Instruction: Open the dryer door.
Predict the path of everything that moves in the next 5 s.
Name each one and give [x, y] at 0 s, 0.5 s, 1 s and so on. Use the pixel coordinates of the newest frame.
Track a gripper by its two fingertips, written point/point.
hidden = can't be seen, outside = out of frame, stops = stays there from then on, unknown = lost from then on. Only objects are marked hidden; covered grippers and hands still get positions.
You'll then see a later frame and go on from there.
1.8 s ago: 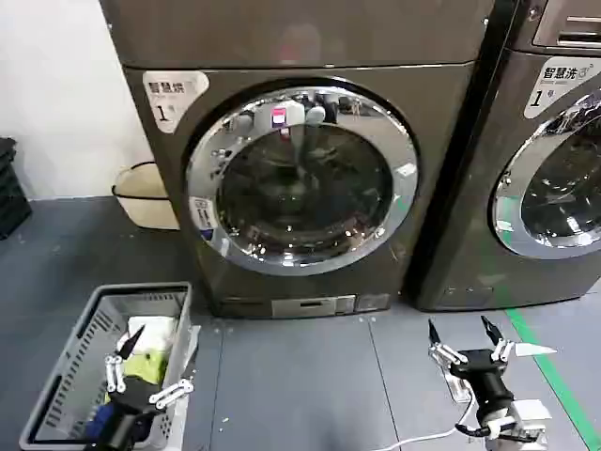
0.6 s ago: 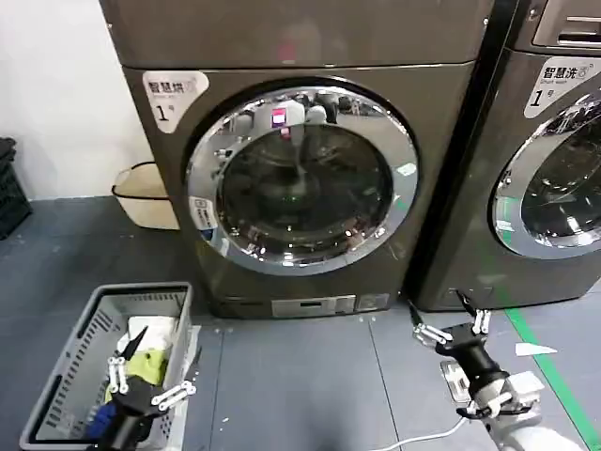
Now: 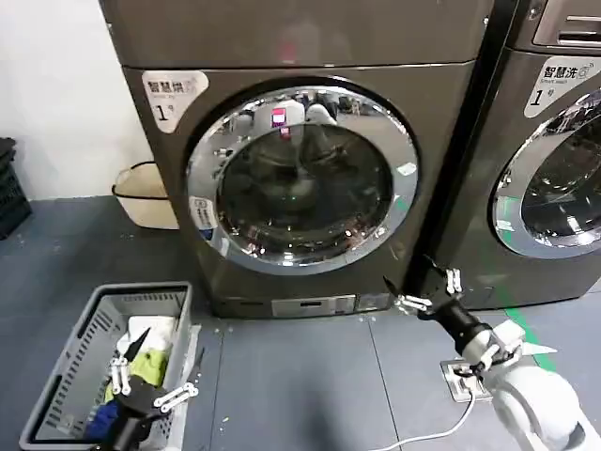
left gripper: [150, 328]/[204, 348] [153, 327]/[207, 348] [153, 329]/[208, 350] [154, 331]/[208, 352] [154, 332]/[208, 353] [152, 332]/[207, 353] [151, 332]/[207, 352] [148, 331]/[203, 352] [144, 330]/[199, 351] [141, 329]/[195, 350] [110, 315]/[166, 326]
right gripper: [383, 276]/[424, 255] [348, 265]/[382, 237] [317, 253]/[347, 223] [287, 241]/[315, 209] [258, 233]/[285, 200] [232, 232]/[261, 199] [206, 230]/[238, 198] [194, 234]/[226, 200] [186, 239]/[217, 204] [178, 244]/[207, 207] [178, 263]/[207, 221]

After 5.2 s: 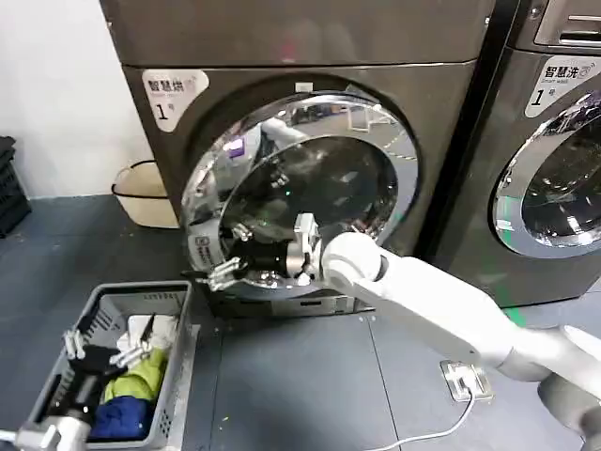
round chrome-rimmed dryer door: [300, 196] [301, 210] [308, 224] [316, 233] [322, 240] [325, 243] [327, 246] [340, 254] [377, 270] [454, 284] [515, 279]
left gripper: [98, 304]/[154, 313] [103, 265]/[153, 278] [130, 245]/[178, 262] [172, 231]/[216, 253] [215, 234]/[246, 276] [245, 231]/[269, 281] [270, 227]/[292, 275] [302, 226]/[323, 274] [338, 222]/[359, 270] [377, 218]/[402, 265] [406, 211]/[431, 258]
right gripper: [180, 273]/[208, 228] [198, 306]/[216, 253] [225, 327]/[242, 267] [283, 323]/[301, 269] [371, 295]/[401, 255] [489, 295]/[536, 270] outside outside outside outside outside

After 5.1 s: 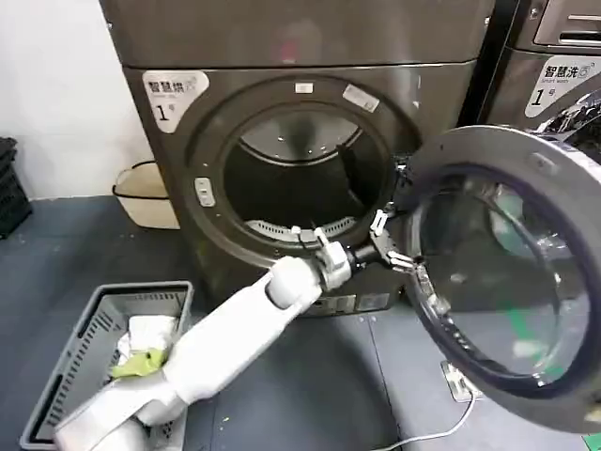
round chrome-rimmed dryer door: [528, 278] [546, 232] [548, 214] [549, 220] [551, 227] stops
left gripper: [411, 210]/[437, 256] [430, 213]/[456, 256] [388, 229]/[414, 262] [308, 252]/[336, 272] [227, 275]/[258, 281] [168, 295]/[198, 287] [126, 319]/[159, 300] [103, 339]/[143, 313] [102, 340]/[140, 311] stops

